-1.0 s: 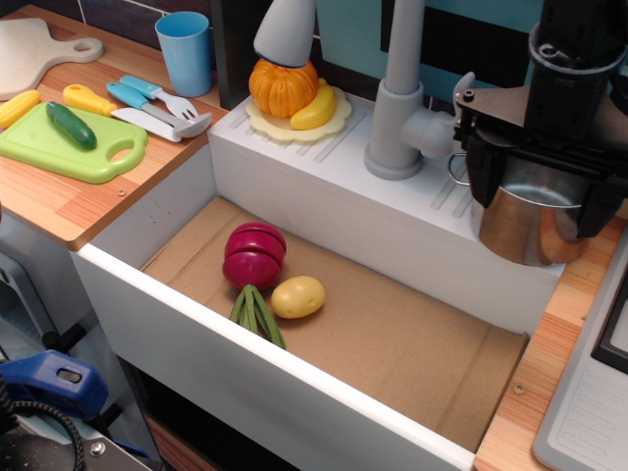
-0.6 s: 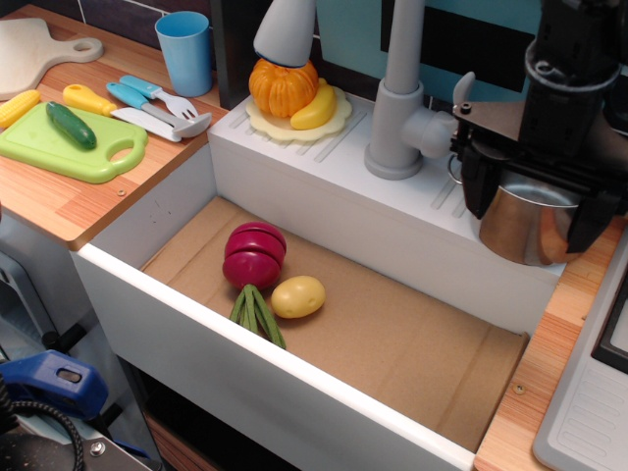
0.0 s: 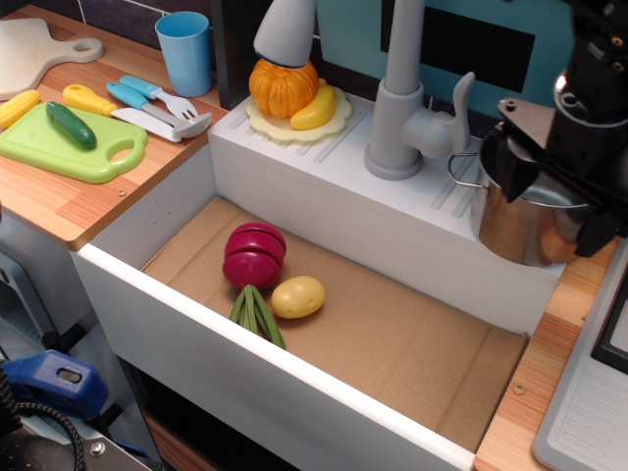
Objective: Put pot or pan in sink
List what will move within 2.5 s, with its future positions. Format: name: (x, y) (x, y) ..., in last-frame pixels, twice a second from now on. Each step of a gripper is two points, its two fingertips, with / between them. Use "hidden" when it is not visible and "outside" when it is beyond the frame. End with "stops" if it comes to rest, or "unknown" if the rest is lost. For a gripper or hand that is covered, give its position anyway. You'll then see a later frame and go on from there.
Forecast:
stainless steel pot: (534, 192) (534, 192) (532, 195) (496, 213) (440, 238) (394, 259)
black robot gripper: (510, 201)/(580, 254) (534, 206)/(594, 259) (546, 227)/(582, 262) (530, 252)/(546, 272) (485, 277)/(500, 292) (449, 296)/(463, 308)

